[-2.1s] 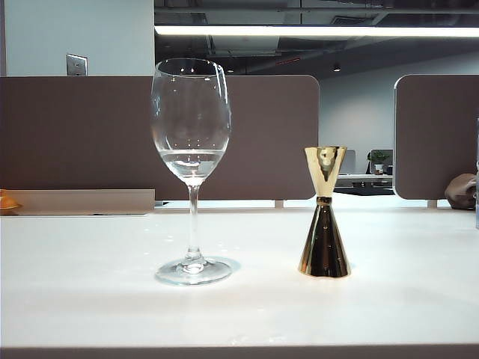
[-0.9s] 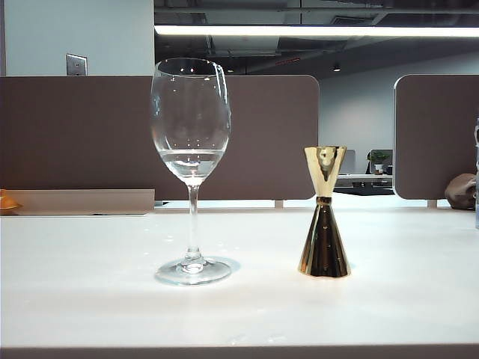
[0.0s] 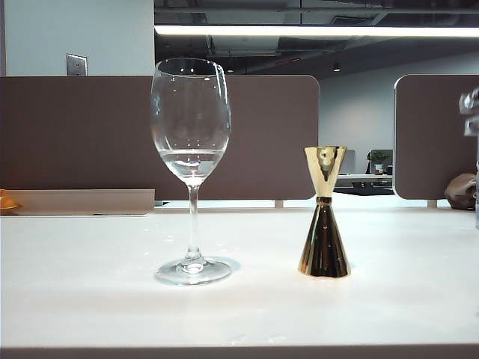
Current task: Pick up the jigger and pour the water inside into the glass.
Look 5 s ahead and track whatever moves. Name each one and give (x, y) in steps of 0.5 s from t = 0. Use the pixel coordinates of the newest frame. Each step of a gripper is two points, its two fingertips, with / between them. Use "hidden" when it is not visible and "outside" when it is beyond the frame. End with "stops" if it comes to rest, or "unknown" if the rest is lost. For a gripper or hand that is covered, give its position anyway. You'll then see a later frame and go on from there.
robot's right gripper: (466, 97)/(474, 118) outside outside (470, 44)/(472, 45) (424, 147)/(426, 148) (418, 146)/(420, 147) (445, 156)/(448, 156) (400, 166)/(431, 177) (346, 176)/(376, 185) (329, 191)/(361, 199) (319, 182)/(350, 190)

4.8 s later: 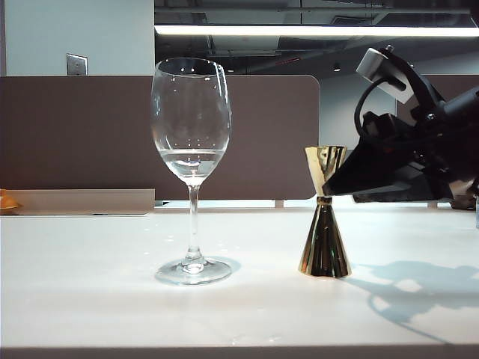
gold metal jigger: (325, 213) (325, 213) (325, 213) (324, 214) (324, 211) (326, 199) (330, 182) (327, 136) (322, 76) (310, 56) (291, 57)
robot's right gripper: (324, 190)/(355, 197) (312, 189)/(342, 195) (288, 198)/(318, 204) (292, 205)/(311, 208) (296, 206)/(310, 208) (299, 205)/(308, 207) (300, 178)/(308, 180) (303, 130)/(311, 133) (296, 66)/(303, 68) (290, 61)/(298, 63) (253, 63)/(261, 63)

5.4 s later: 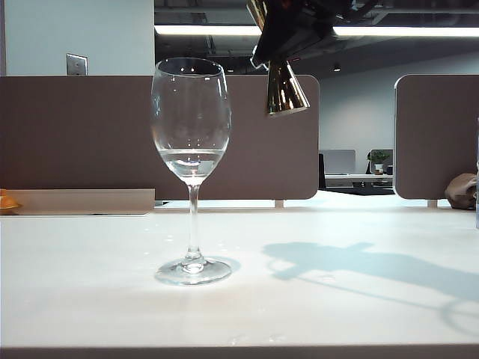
gold metal jigger: (278, 58) (269, 52) (266, 44) (267, 45) (260, 50) (252, 61) (255, 69) (258, 73) (256, 69) (257, 64) (245, 47)
robot's right gripper: (252, 62)/(260, 63) (246, 61)/(254, 62) (242, 48)/(250, 48) (242, 48)/(250, 48) (245, 59)/(253, 59) (229, 65)/(236, 63) (237, 82)/(242, 78) (234, 82)/(239, 77) (236, 92)/(238, 86) (235, 76)/(237, 68) (223, 64)/(222, 55)

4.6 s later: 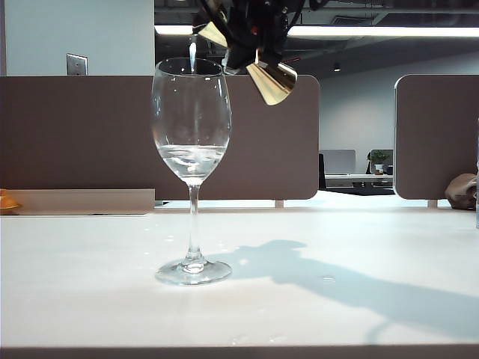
gold metal jigger: (247, 55) (244, 44) (244, 38) (243, 39) (302, 16) (371, 45) (380, 131) (351, 182) (350, 208) (348, 215) (347, 215)
robot's right gripper: (227, 69)/(228, 60) (223, 58)/(222, 49) (224, 53)/(221, 43) (226, 52)/(225, 43) (276, 21)/(283, 17) (356, 34)/(365, 32) (349, 131)/(358, 129) (325, 177)/(334, 176) (323, 207)/(333, 206) (315, 209)/(339, 205) (311, 165)/(363, 166)

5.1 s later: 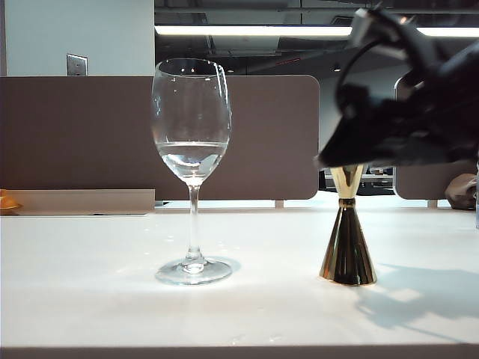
robot's right gripper: (322, 160)/(374, 161) (428, 60)/(435, 62) (474, 109)/(477, 109) (465, 163)/(467, 163) (468, 177)/(471, 177) (470, 189)/(476, 189) (470, 189)/(476, 189) outside outside outside unknown

